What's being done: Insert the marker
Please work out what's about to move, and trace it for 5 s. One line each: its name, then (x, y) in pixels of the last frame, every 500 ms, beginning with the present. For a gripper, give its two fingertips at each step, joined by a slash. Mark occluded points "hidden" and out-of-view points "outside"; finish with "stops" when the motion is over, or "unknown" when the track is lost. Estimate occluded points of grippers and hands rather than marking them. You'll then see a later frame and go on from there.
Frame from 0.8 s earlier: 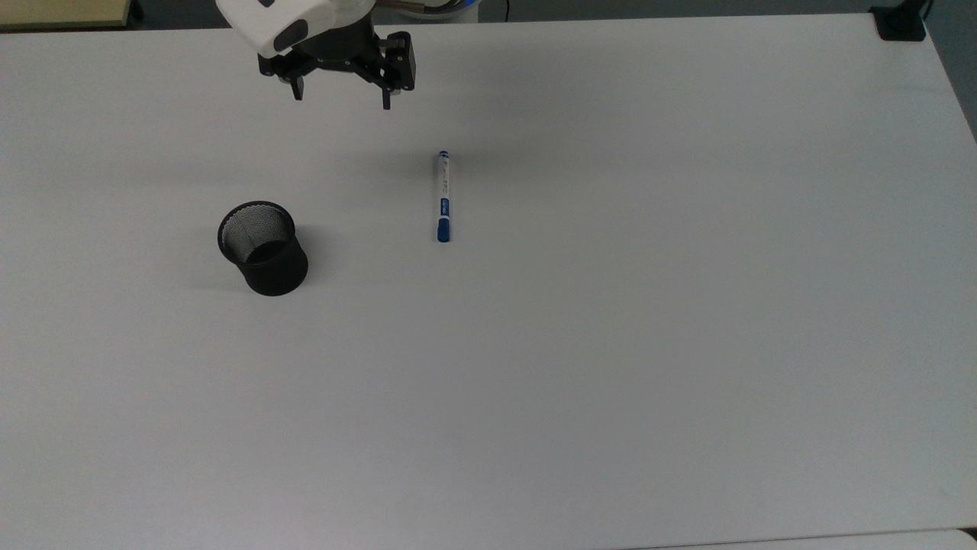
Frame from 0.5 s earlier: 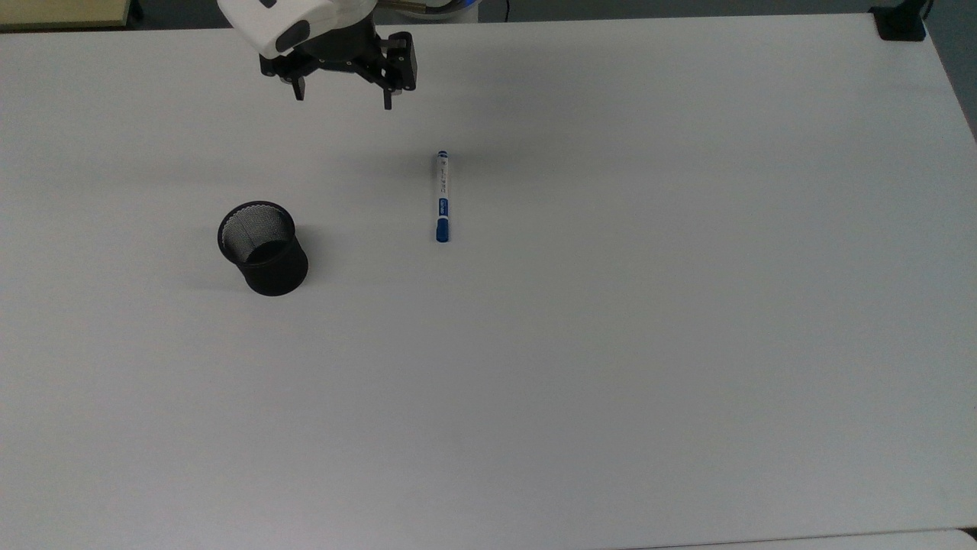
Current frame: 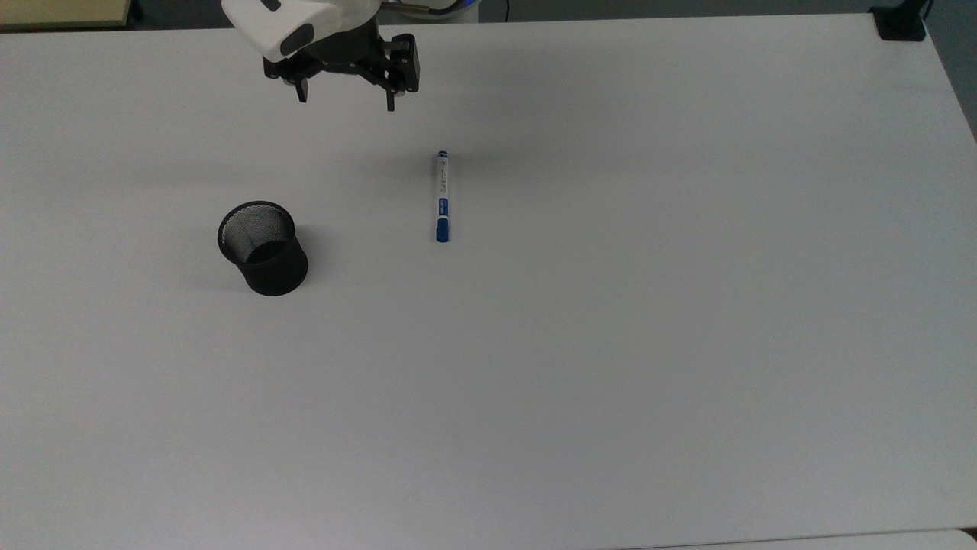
blue-capped white marker: (443, 197) (443, 197) (443, 197) (443, 197) (443, 197) (443, 197) (449, 197) (449, 197) (379, 173) (274, 189) (231, 224)
gripper: (307, 99)/(386, 105) (315, 111)/(392, 116) (381, 166)/(451, 164) (397, 187)/(457, 183) (418, 217)/(466, 213) (428, 227)/(461, 224) (439, 235)/(459, 233) (442, 234)/(454, 233) (385, 206)/(399, 206) (241, 213)/(256, 216) (185, 244)/(199, 248)

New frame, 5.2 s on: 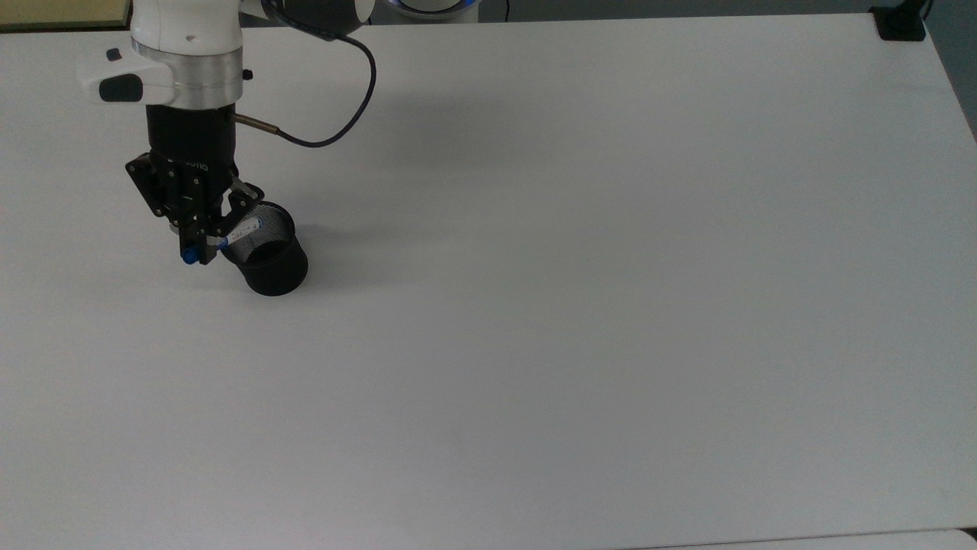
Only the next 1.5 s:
blue-capped white marker: (226, 238) (230, 250) (256, 249) (256, 249)
gripper: (194, 256)/(207, 260) (199, 265)/(215, 269) (190, 241)/(246, 259) (238, 166)/(312, 182)

